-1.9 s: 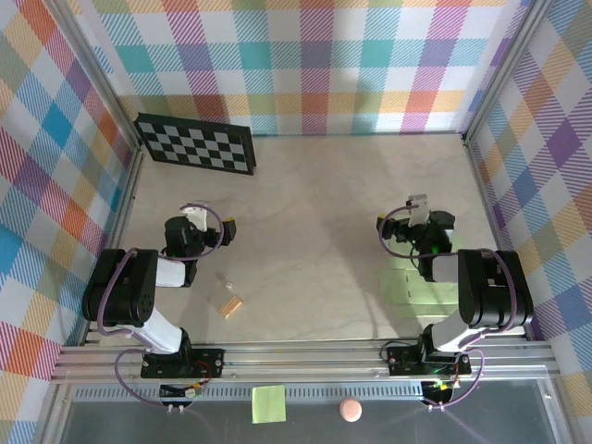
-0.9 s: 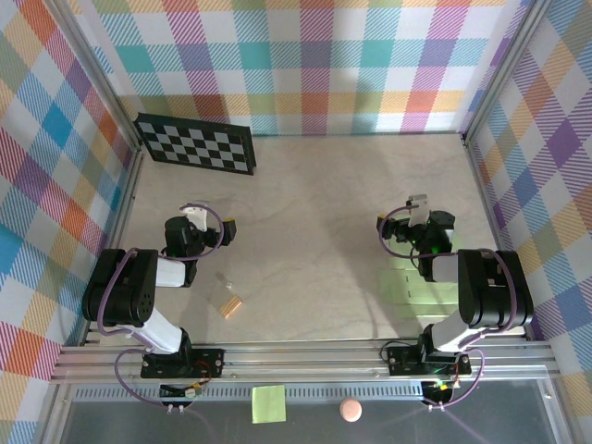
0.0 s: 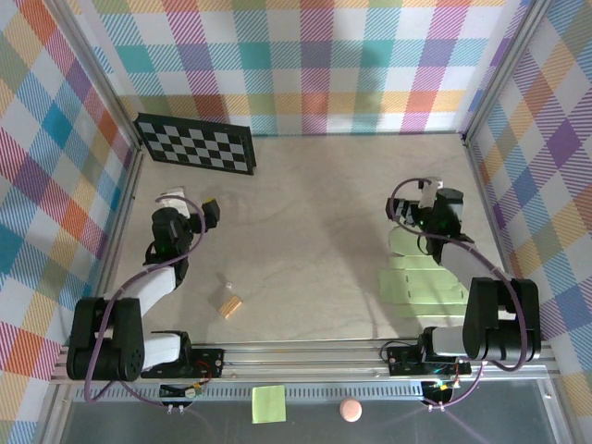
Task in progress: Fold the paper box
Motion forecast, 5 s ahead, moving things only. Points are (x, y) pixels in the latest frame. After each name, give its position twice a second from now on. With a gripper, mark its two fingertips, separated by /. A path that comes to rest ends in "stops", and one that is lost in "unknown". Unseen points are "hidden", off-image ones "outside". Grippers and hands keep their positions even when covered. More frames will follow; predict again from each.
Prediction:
light green flat paper box: (426, 272) (426, 272) (407, 260) (369, 250) (321, 258) (315, 264) (315, 264) (315, 264) (316, 258) (316, 250) (316, 245)
robot's left gripper: (178, 205)/(209, 201) (200, 219)/(222, 208) (216, 230)/(236, 217) (214, 231)/(234, 219) (203, 234)/(224, 224) (233, 231)/(246, 225) (277, 229)/(289, 224) (280, 241)/(291, 237) (270, 250)/(282, 247) (271, 267)/(283, 264) (274, 295)/(287, 294)
robot's right gripper: (394, 202)/(424, 202) (397, 216)/(424, 229) (382, 216)/(408, 227) (313, 217)/(339, 217) (262, 263)/(284, 253) (291, 277)/(310, 271) (306, 309)/(323, 303) (315, 317)/(332, 313) (329, 298)/(348, 298) (346, 275)/(365, 278) (351, 249)/(371, 250)

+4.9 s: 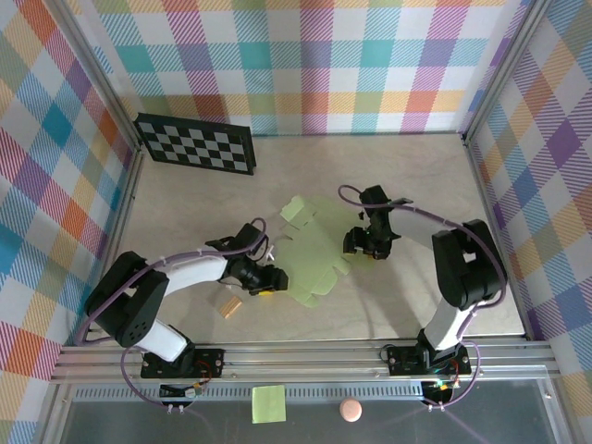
robot's left gripper: (273, 291)/(286, 289) (277, 270)/(290, 270) (280, 262)/(293, 263) (286, 276)/(298, 276) (294, 288)/(307, 288) (277, 255)/(290, 252) (269, 249)/(281, 245) (270, 251)/(281, 247) (269, 247)/(282, 244) (269, 250)/(281, 248) (272, 252)/(283, 250)
robot's right gripper: (351, 254)/(371, 255) (353, 241)/(373, 242) (345, 241)/(364, 244) (341, 241)/(361, 243) (334, 235)/(353, 235) (321, 229)/(337, 231) (301, 246)/(313, 247) (302, 251)/(313, 252) stops

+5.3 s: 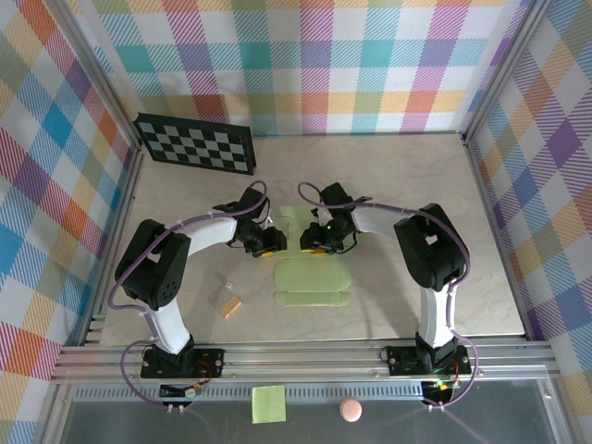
robot's left gripper: (272, 251)/(283, 249) (270, 252)/(283, 250) (270, 253)/(283, 250) (269, 251)/(283, 249) (271, 252)/(283, 250) (271, 252)/(283, 249) (272, 249)/(284, 247) (280, 245)/(291, 242) (294, 251)/(301, 249) (296, 255)/(301, 253) (284, 231)/(293, 228)
robot's right gripper: (303, 252)/(313, 253) (303, 252)/(313, 253) (303, 252)/(313, 253) (303, 252)/(313, 253) (303, 252)/(313, 253) (303, 252)/(313, 253) (304, 252)/(313, 253) (305, 252)/(313, 253) (308, 253)/(312, 253) (309, 253)/(312, 254) (313, 240)/(318, 241)

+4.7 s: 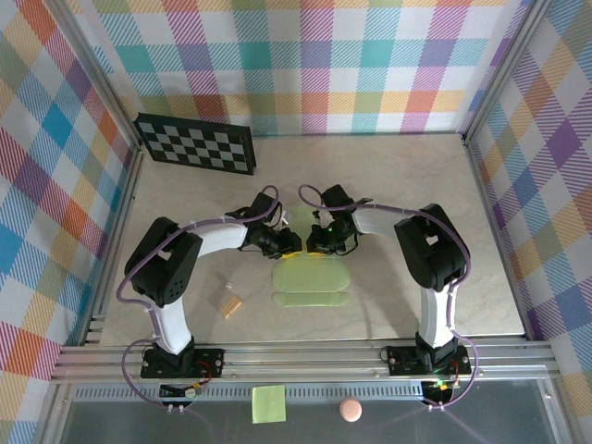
robot's left gripper: (295, 252)/(301, 250) (275, 224)/(284, 221) (270, 215)/(278, 211) (270, 214)/(279, 210) (270, 206)/(283, 203) (270, 211)/(281, 208) (272, 211)/(282, 209) (273, 211)/(282, 207) (279, 208)/(287, 204) (290, 211)/(296, 207) (293, 214)/(296, 212)
robot's right gripper: (310, 253)/(312, 253) (309, 223)/(316, 224) (297, 208)/(305, 211) (301, 212)/(308, 214) (300, 213)/(307, 215) (300, 213)/(307, 215) (300, 213)/(307, 215) (300, 213)/(307, 215) (301, 213)/(307, 215) (303, 215)/(306, 215) (306, 215)/(306, 216)

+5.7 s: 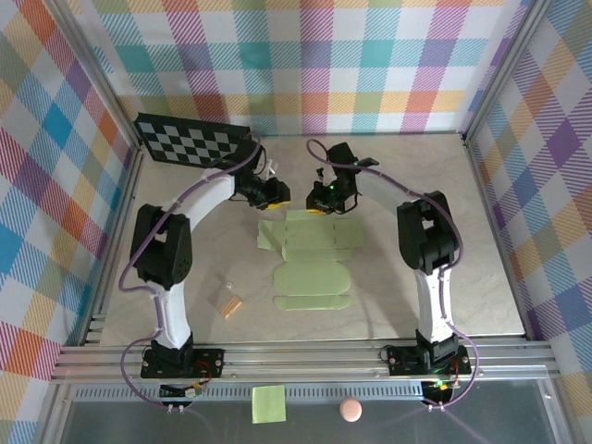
light green flat paper box: (312, 256) (312, 256) (312, 256) (312, 256) (311, 254) (313, 247) (307, 221) (298, 219) (296, 235) (300, 254) (302, 263)
robot's left gripper: (279, 204)/(288, 201) (253, 231)/(267, 226) (258, 236)/(270, 231) (267, 235)/(274, 231) (272, 233)/(276, 231) (276, 222)/(276, 222) (277, 191)/(277, 191) (268, 192)/(269, 193) (261, 228)/(261, 229) (258, 245)/(258, 246) (258, 252)/(258, 253)
robot's right gripper: (309, 211)/(312, 212) (312, 232)/(319, 234) (310, 236)/(317, 239) (309, 237)/(316, 239) (309, 236)/(315, 239) (313, 232)/(320, 235) (327, 196)/(335, 195) (336, 191)/(345, 182) (333, 200)/(337, 182) (317, 228)/(315, 206) (314, 250)/(311, 238)

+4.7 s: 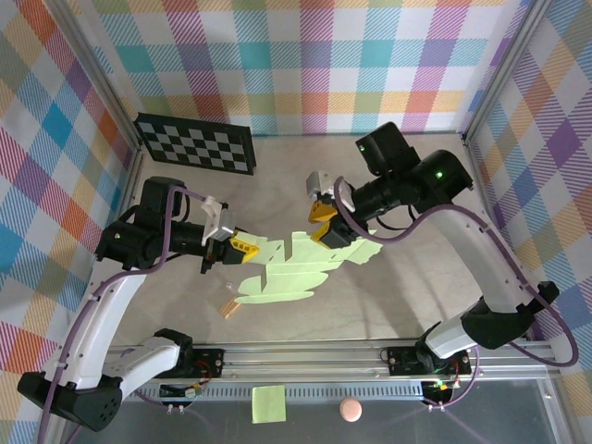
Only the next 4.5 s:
light green flat paper box: (302, 262) (303, 264) (304, 266) (304, 257) (305, 238) (308, 234) (313, 254) (326, 267) (323, 268) (319, 268)
robot's left gripper: (258, 249)/(258, 250) (259, 253)/(259, 253) (259, 253)/(259, 254) (257, 235)/(258, 254) (244, 181)/(260, 194) (258, 192)/(271, 187) (283, 234)/(295, 232) (297, 270)/(305, 270) (298, 275)/(304, 275) (296, 269)/(303, 269)
robot's right gripper: (314, 240)/(312, 222) (314, 252)/(312, 243) (313, 253)/(312, 250) (313, 252)/(313, 251) (321, 209)/(322, 209) (328, 213)/(329, 214) (341, 236)/(342, 236) (345, 245)/(346, 245) (339, 248)/(340, 247) (337, 245)/(338, 244)

